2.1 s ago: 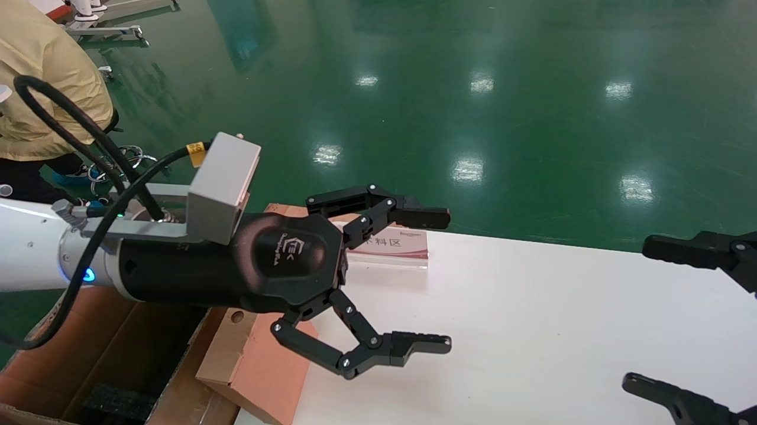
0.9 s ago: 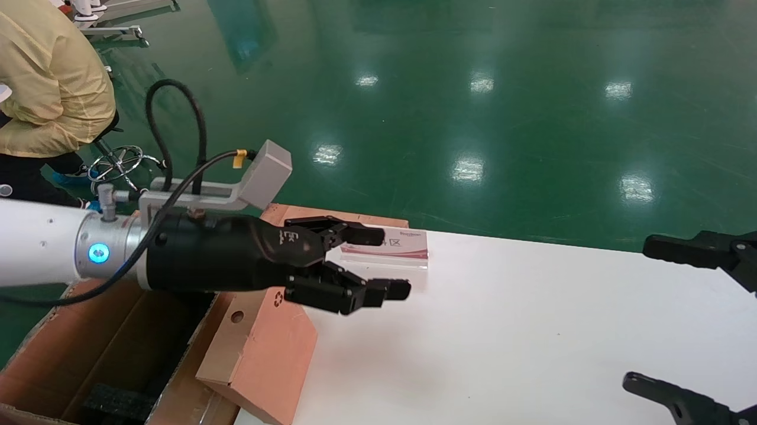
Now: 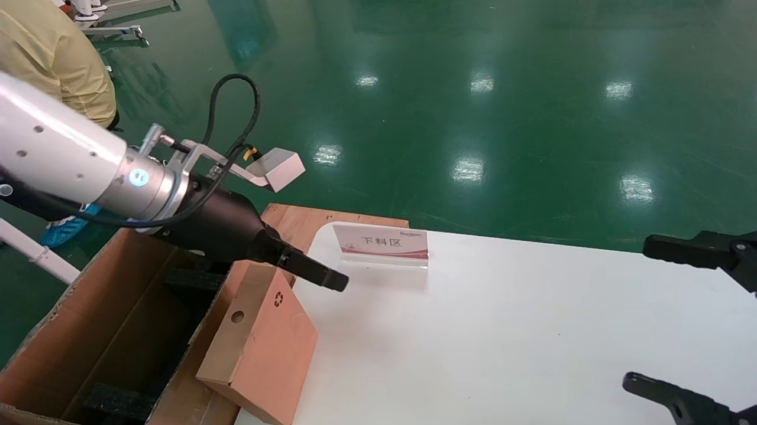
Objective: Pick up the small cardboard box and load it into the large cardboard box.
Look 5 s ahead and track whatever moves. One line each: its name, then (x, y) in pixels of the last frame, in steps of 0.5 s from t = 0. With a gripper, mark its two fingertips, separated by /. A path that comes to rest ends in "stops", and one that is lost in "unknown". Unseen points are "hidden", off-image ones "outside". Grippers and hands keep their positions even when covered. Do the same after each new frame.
small cardboard box: (258, 344) (258, 344) (258, 344) (258, 344) (258, 344) (258, 344) (258, 344) (258, 344) (258, 344) (259, 344) (262, 308)
robot's left gripper: (353, 285)/(321, 257) (326, 295)/(288, 268) (283, 315)/(239, 291) (273, 322)/(230, 300) (285, 321)/(245, 300) (288, 299)/(250, 279) (301, 296)/(265, 276) (305, 302)/(268, 282) (306, 303)/(269, 283) (305, 302)/(272, 285) (301, 300)/(280, 288)

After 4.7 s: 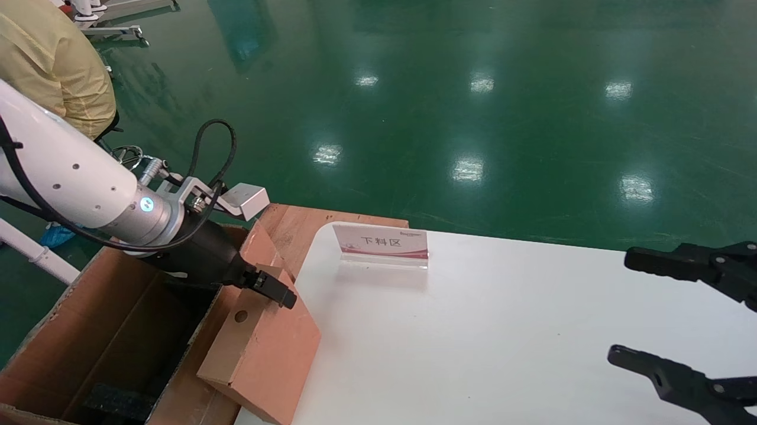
small cardboard box: (260, 344) (262, 285) (265, 225) (214, 233) (150, 257) (97, 282) (88, 312) (80, 327) (80, 328) (81, 319) (75, 316)
robot's left gripper: (304, 302)/(275, 286) (300, 290)/(284, 282) (297, 203)/(284, 195) (248, 104)/(232, 93) (191, 140)/(173, 131) (149, 216)/(131, 210) (128, 251)/(113, 245) (118, 274)/(103, 267) (118, 271)/(105, 264) (115, 269)/(103, 262) (107, 268)/(95, 261)

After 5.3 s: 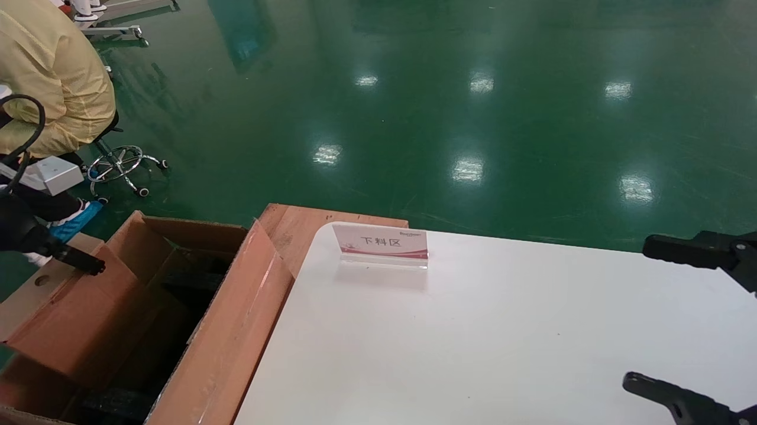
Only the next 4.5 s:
small cardboard box: (78, 311) (84, 301) (88, 304) (92, 314) (95, 319) (118, 330) (162, 344) stops
robot's left gripper: (109, 264)/(98, 256) (114, 254)/(104, 247) (114, 255)/(104, 249) (117, 264)/(107, 258) (121, 270)/(111, 264) (121, 271)/(107, 263) (134, 267)/(109, 251) (177, 209)/(150, 182) (236, 206)/(213, 176) (341, 248)/(324, 216)

